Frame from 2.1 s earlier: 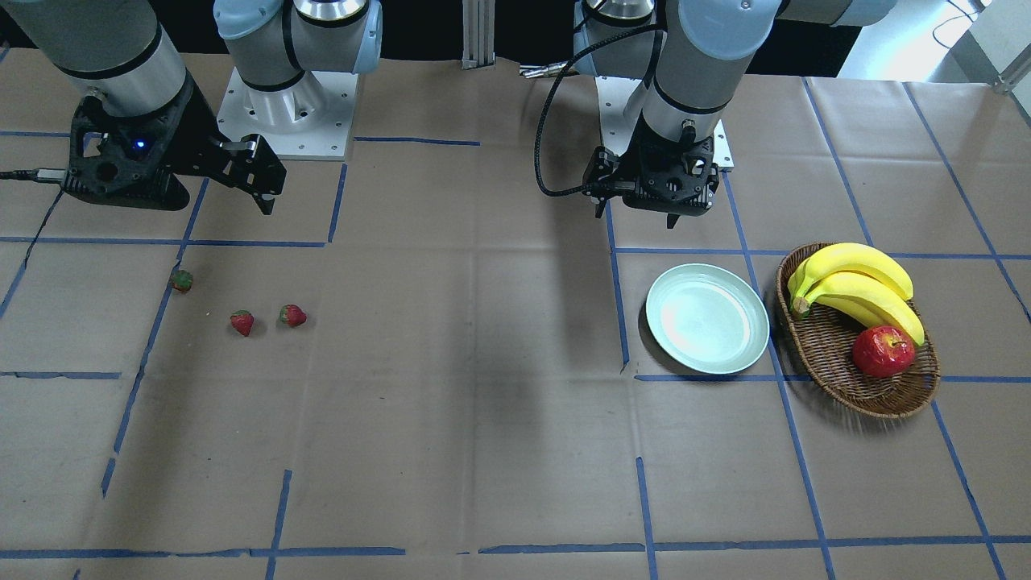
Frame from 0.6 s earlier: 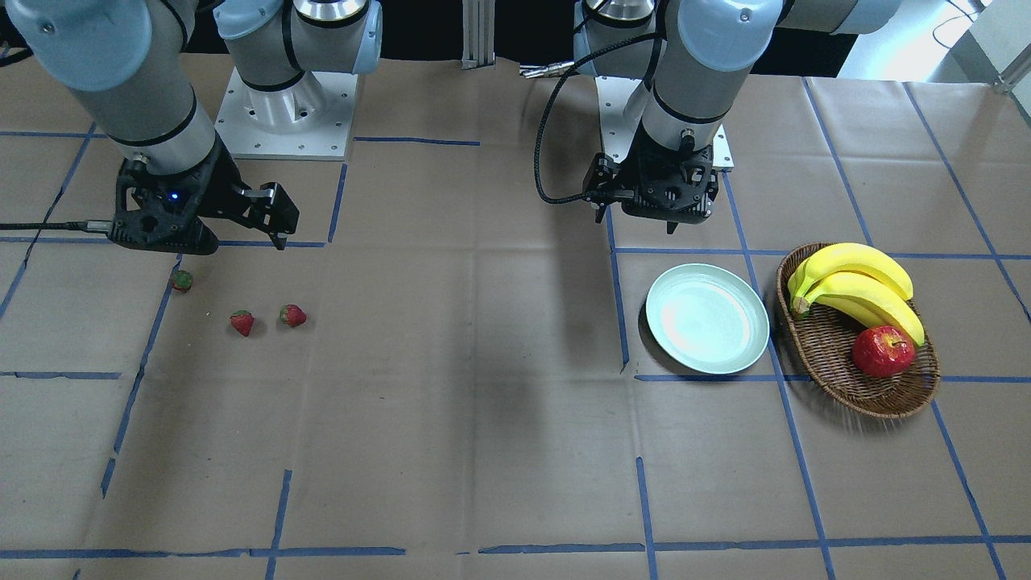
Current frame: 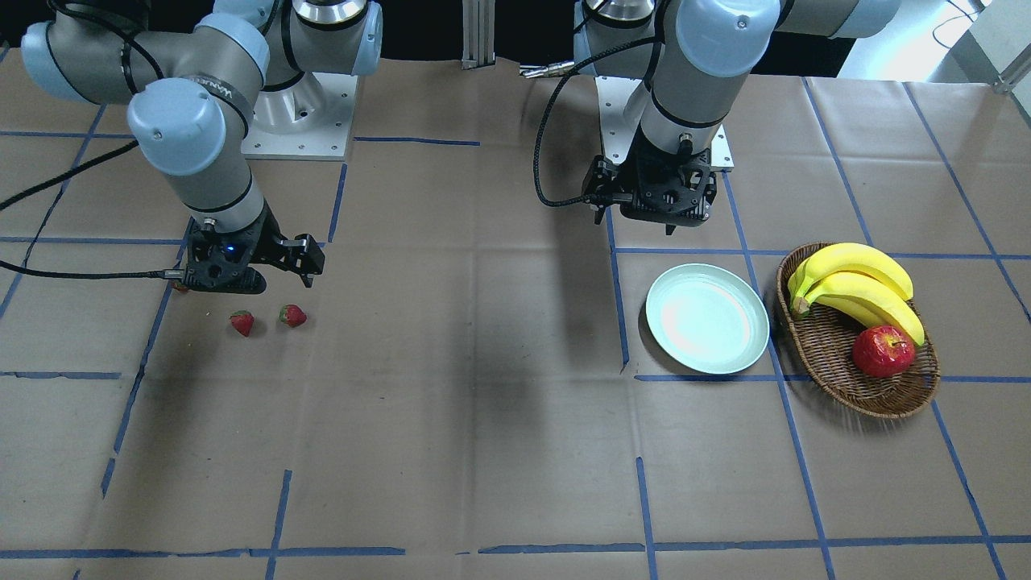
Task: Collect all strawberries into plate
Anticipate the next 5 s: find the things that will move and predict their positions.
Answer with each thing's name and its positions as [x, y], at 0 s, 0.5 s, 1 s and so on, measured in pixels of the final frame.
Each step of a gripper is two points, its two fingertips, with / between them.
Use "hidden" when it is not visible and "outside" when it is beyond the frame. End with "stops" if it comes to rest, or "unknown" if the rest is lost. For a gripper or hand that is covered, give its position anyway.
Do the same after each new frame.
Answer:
red strawberry: [292, 316] [292, 316] [292, 316] [292, 316] [291, 317] [299, 322] [376, 328] [453, 334] [471, 342] [480, 350] [487, 356]
robot's right gripper: [309, 284]/[248, 280] [321, 318]/[265, 315] [324, 323]/[269, 321] [320, 320]/[280, 318] [311, 320]/[287, 318] [302, 324]/[279, 323] [357, 326]/[333, 325] [465, 335]/[441, 332] [496, 350]/[472, 348] [495, 351]/[438, 345] [371, 321]/[305, 318]

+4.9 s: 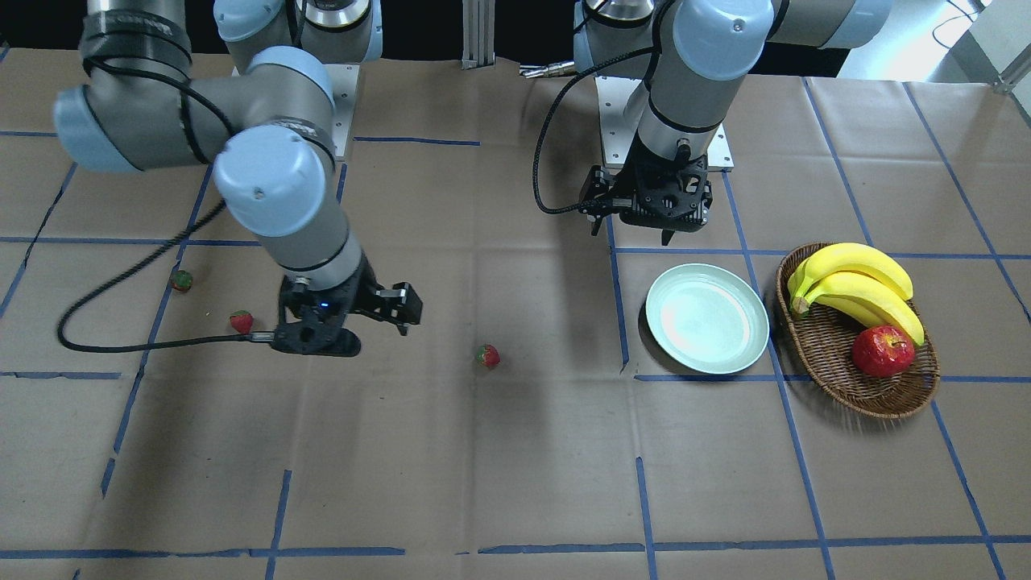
red strawberry: [487, 356] [487, 356] [487, 356] [487, 356] [487, 356] [488, 356] [526, 343] [602, 315] [693, 280] stops
red strawberry: [242, 322] [242, 322] [242, 322] [242, 322] [242, 322] [238, 323] [234, 326] [254, 334] [306, 346] hidden hidden
robot's left gripper: [660, 241]/[596, 232] [617, 280]/[557, 277] [551, 321]/[494, 312] [529, 342]/[473, 332] [516, 357]/[462, 347] [500, 360]/[472, 354] [513, 356]/[489, 350] [625, 316]/[601, 311] [698, 286]/[677, 280] [721, 285]/[683, 276] [730, 288]/[678, 275]
robot's right gripper: [413, 332]/[348, 327] [296, 305]/[227, 306] [245, 302]/[183, 306] [267, 304]/[210, 306] [266, 317]/[210, 318] [257, 324]/[217, 325] [249, 326]/[225, 326] [238, 336]/[217, 336] [319, 346]/[297, 346] [450, 353]/[429, 352] [485, 362]/[465, 361]

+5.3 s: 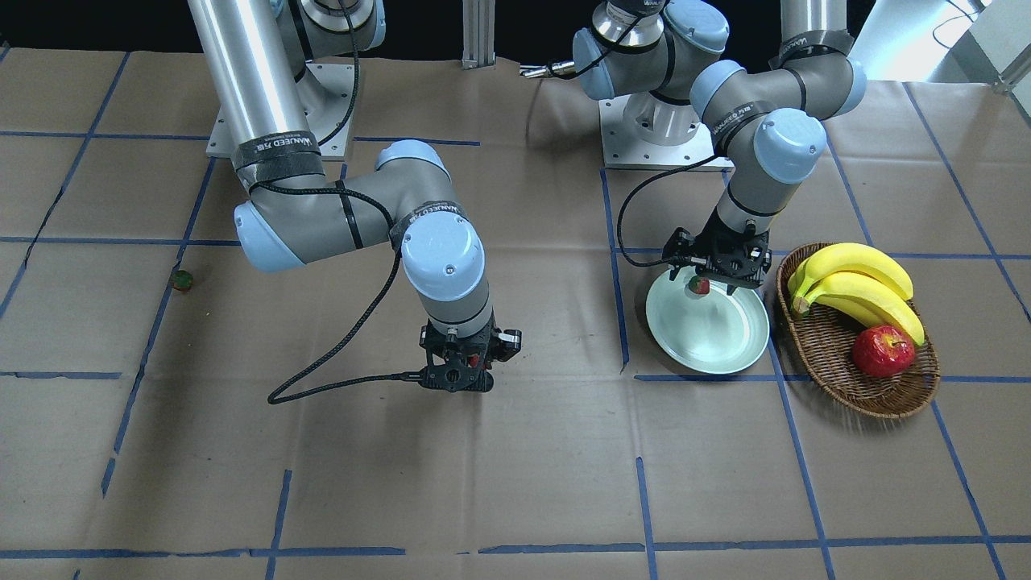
robot's left gripper: [726, 292]/[674, 279] [703, 298]/[651, 286] [631, 295]/[578, 284] [537, 306]/[483, 295] [474, 334]/[427, 325] [477, 337]/[432, 329] [462, 334]/[444, 331] [503, 335]/[484, 331] [620, 322]/[600, 316] [703, 309]/[684, 303] [724, 311]/[705, 305]
robot's right gripper: [489, 363]/[469, 361] [488, 362]/[435, 358] [367, 342]/[299, 344] [220, 313]/[150, 320] [181, 295]/[118, 299] [202, 277]/[146, 280] [205, 283]/[151, 285] [195, 288]/[167, 289] [164, 302]/[142, 302] [215, 325]/[192, 325] [398, 334]/[377, 333]

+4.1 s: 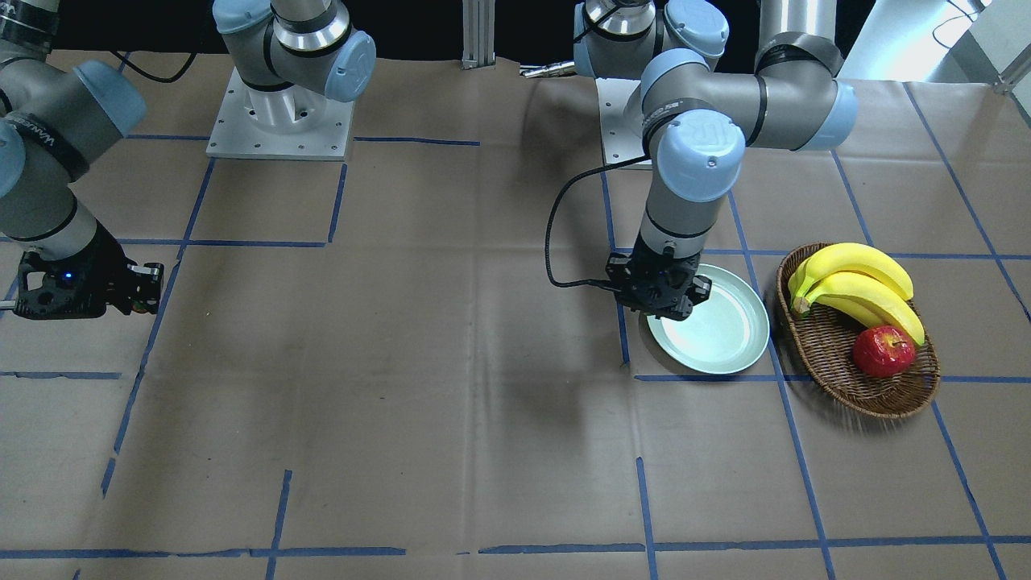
green-topped strawberry: hidden hidden hidden hidden hidden [488, 337] [488, 337] [488, 337] [488, 337] [504, 330] [520, 323]
robot's left gripper: [650, 316]/[630, 310] [716, 311]/[697, 305] [726, 311]/[704, 304] [730, 314]/[684, 300] [715, 314]/[661, 299] [671, 307]/[616, 296] [591, 302]/[534, 296] [524, 322]/[468, 317] [516, 333]/[463, 325] [506, 338]/[469, 332] [498, 339]/[477, 335]
robot's right gripper: [158, 309]/[135, 310] [268, 326]/[244, 327] [440, 343]/[419, 341] [501, 364]/[479, 362] [496, 364]/[446, 357] [377, 313]/[307, 306] [284, 229]/[205, 226] [277, 201]/[199, 198] [271, 205]/[191, 201] stops

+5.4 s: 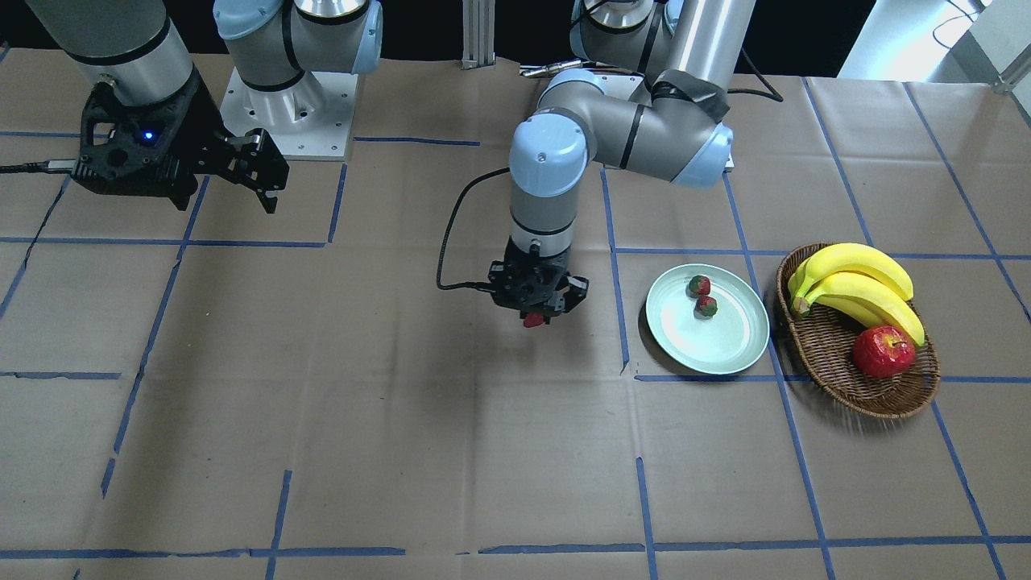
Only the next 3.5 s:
green-topped strawberry: [533, 317] [582, 312] [630, 306] [671, 302] [669, 308] [666, 315] stops
robot's left gripper: [542, 322]/[521, 318] [665, 287]/[644, 282] [706, 287]/[686, 281] [722, 297]/[678, 285] [722, 297]/[667, 285] [707, 263]/[647, 254] [729, 188]/[659, 182] [733, 165]/[663, 168]

